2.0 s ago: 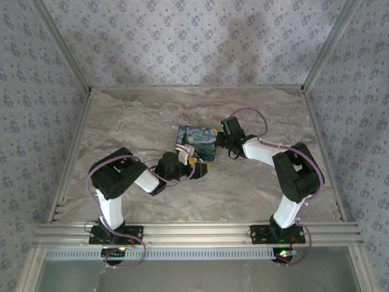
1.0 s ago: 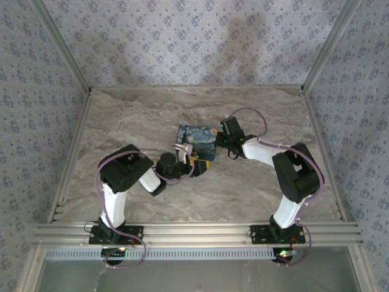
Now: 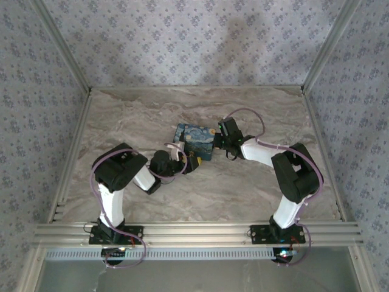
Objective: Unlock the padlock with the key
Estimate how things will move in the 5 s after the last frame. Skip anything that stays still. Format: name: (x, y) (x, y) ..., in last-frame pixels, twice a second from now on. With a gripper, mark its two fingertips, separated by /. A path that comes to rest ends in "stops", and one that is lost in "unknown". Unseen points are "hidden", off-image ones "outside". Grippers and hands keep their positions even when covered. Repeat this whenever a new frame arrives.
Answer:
small blue padlock: (192, 154) (191, 153) (191, 152) (191, 152) (191, 151) (191, 151) (193, 150) (195, 150) stops
small silver key: hidden hidden hidden hidden hidden hidden hidden hidden hidden (229, 160) (223, 166)
robot's right gripper: (218, 140)/(219, 140) (218, 139)/(219, 139) (218, 139)/(219, 139) (217, 137)/(217, 137) (215, 134)/(216, 134) (217, 135)/(217, 136) (226, 138)/(226, 138) (236, 142)/(236, 143) (235, 151)/(235, 151) (231, 164)/(231, 164) (225, 169)/(225, 169)

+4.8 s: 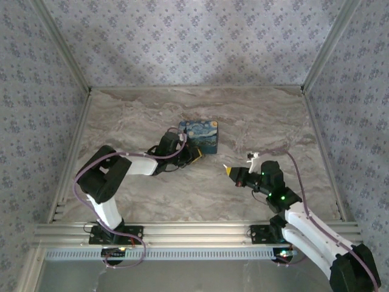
small silver key: (226, 167) (220, 166) (218, 165) (218, 162) (215, 159) (210, 159) (207, 161) (204, 161) (202, 160) stops
robot's right gripper: (227, 169)/(228, 169) (222, 170)/(222, 170) (220, 168)/(220, 168) (220, 166)/(220, 166) (218, 162)/(218, 162) (211, 162)/(211, 162) (209, 163)/(209, 163) (205, 167)/(205, 167) (204, 165)/(204, 165) stops

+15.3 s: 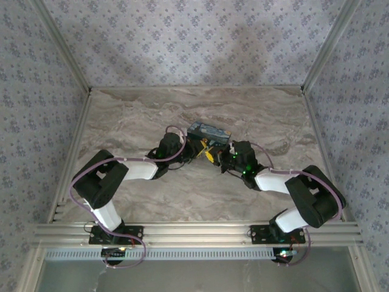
small blue padlock: (204, 145) (204, 146) (201, 150) (201, 150) (200, 150) (199, 149) (198, 150) hidden hidden hidden (197, 156)
small silver key: (205, 151) (205, 151) (202, 158) (201, 159) hidden hidden hidden hidden hidden hidden hidden
robot's left gripper: (205, 147)/(206, 147) (204, 148)/(205, 147) (201, 153)/(201, 152) (201, 154)/(202, 153) (201, 152)/(202, 152) (200, 153)/(201, 153) (200, 154)/(200, 153) (200, 154)/(200, 153) (200, 153)/(200, 152) (200, 153)/(200, 152) (197, 158)/(198, 158)
robot's right gripper: (207, 151)/(207, 151) (207, 152)/(207, 152) (216, 150)/(217, 155) (211, 156)/(215, 158) (202, 160)/(210, 159) (199, 158)/(206, 156) (197, 160)/(205, 158) (197, 162)/(206, 159) (197, 161)/(205, 158) (200, 160)/(200, 159) (200, 165)/(207, 162)

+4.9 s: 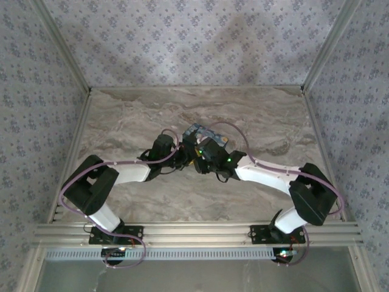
blue Starry Night tin box: (204, 145) (202, 150) (202, 150) (201, 151) (203, 152) (205, 155) (201, 150) stops
small blue padlock: (198, 153) (197, 164) (197, 167) (198, 170) (200, 171) (204, 173) (204, 168) (203, 168) (202, 167) hidden hidden
small silver key: hidden (197, 172) (197, 175) (198, 177) (199, 178) (204, 181) (207, 176) (207, 175) hidden hidden hidden
robot's left gripper: (198, 156)/(199, 155) (196, 166)/(197, 166) (191, 171)/(197, 167) (166, 155)/(175, 150) (175, 143)/(185, 137) (185, 152)/(194, 147) (180, 151)/(189, 146) (173, 152)/(182, 146) (165, 169)/(174, 164) (162, 170)/(171, 164) (161, 172)/(171, 166)
robot's right gripper: (198, 163)/(205, 160) (209, 169)/(217, 167) (210, 166)/(219, 165) (213, 161)/(224, 162) (222, 157)/(233, 160) (218, 150)/(228, 154) (212, 141)/(222, 146) (216, 150)/(227, 151) (206, 172)/(217, 170) (201, 174)/(210, 171) (204, 173)/(209, 172)

